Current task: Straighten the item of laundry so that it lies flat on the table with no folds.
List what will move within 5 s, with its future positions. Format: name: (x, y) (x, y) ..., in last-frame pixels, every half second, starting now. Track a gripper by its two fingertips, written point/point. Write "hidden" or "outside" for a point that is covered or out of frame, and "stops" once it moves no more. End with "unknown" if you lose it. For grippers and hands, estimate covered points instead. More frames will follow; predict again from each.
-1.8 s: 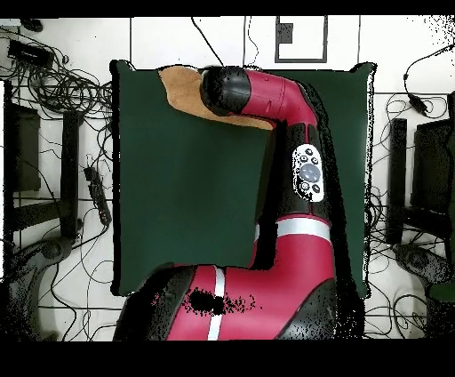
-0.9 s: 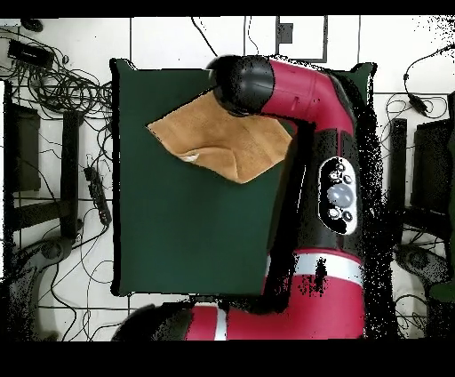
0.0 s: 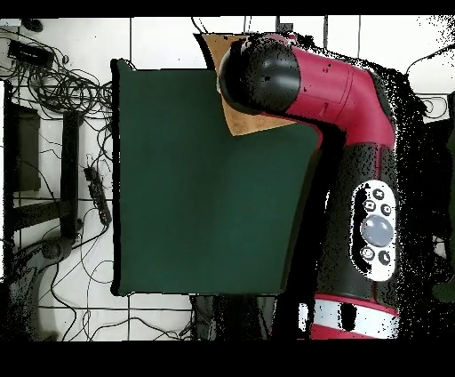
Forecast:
tan towel: (259, 83) (259, 82) (259, 82) (259, 82) (259, 82) (260, 79) (259, 76) (257, 74) (254, 73) (253, 77) (253, 82)
gripper: (270, 42)/(270, 42) (270, 40)/(270, 40) (270, 40)/(270, 40) (272, 41)/(272, 41) (275, 40)/(275, 40) (282, 34)/(282, 34) (273, 31)/(273, 31) (261, 35)/(261, 35) (262, 47)/(262, 47) (255, 70)/(255, 70) (242, 92)/(242, 92)

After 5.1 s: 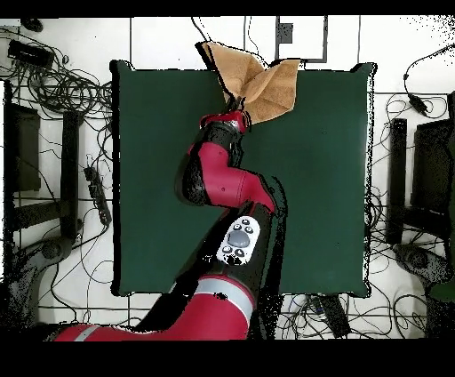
tan towel: (253, 83) (247, 90) (241, 102) (237, 133) (234, 152) (231, 160) (228, 167) (224, 174) (219, 184) (212, 196) (207, 203)
gripper: (240, 96)/(240, 96) (235, 122)/(235, 122) (237, 154)/(237, 154) (225, 188)/(225, 188) (226, 203)/(226, 203) (222, 211)/(222, 211) (212, 220)/(212, 220) (207, 227)/(207, 227) (201, 240)/(201, 240) (189, 254)/(189, 254) (179, 261)/(179, 261)

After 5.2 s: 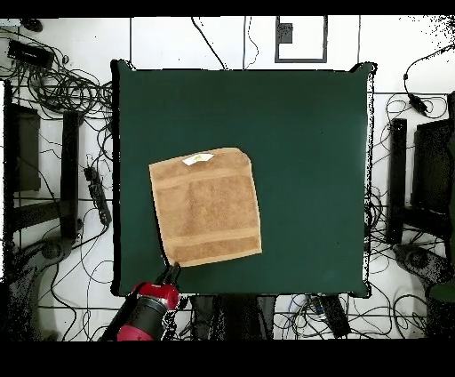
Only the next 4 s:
tan towel: (205, 206) (201, 213) (197, 223) stops
gripper: (176, 263)/(176, 263) (168, 270)/(168, 270) (158, 279)/(159, 279) (152, 279)/(165, 280) (152, 278)/(166, 279) (166, 261)/(182, 263) (207, 217)/(225, 221) (251, 169)/(270, 175) (287, 123)/(307, 130)

